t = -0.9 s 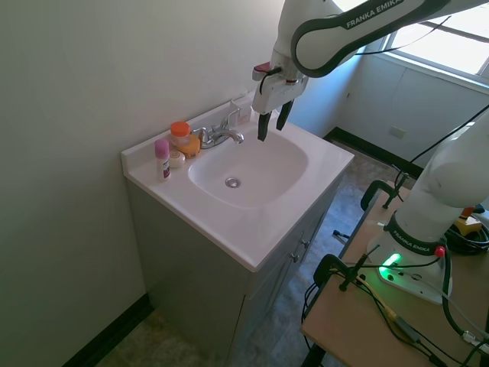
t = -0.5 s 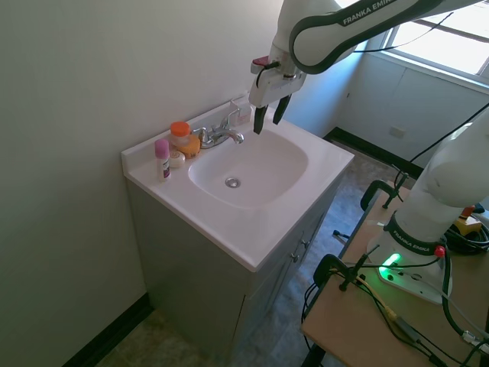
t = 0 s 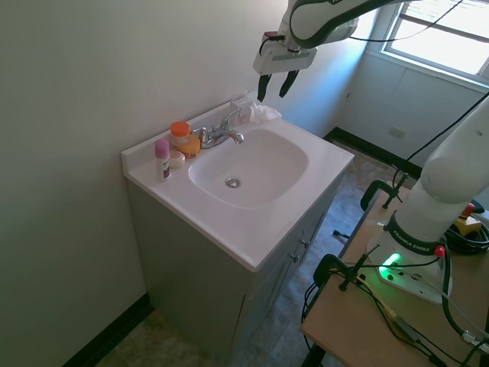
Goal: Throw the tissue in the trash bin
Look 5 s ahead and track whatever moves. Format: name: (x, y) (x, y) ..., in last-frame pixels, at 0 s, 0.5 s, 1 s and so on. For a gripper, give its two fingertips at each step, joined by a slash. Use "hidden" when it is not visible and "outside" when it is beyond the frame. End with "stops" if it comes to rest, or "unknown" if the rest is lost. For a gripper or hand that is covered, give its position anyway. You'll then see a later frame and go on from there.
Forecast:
crumpled white tissue: (264, 114) (264, 114) (264, 114) (264, 114) (264, 114) (266, 114) (284, 106) (301, 98) (307, 105) (306, 121) (307, 128)
gripper: (282, 94)/(263, 98) (285, 92)/(265, 93) (287, 103)/(267, 104) (278, 110)/(259, 110) (274, 113)/(258, 113) (269, 113)/(260, 113) (268, 105)/(266, 105) (302, 87)/(302, 87) (314, 111)/(314, 111) (306, 121)/(306, 121) (308, 120)/(307, 120)

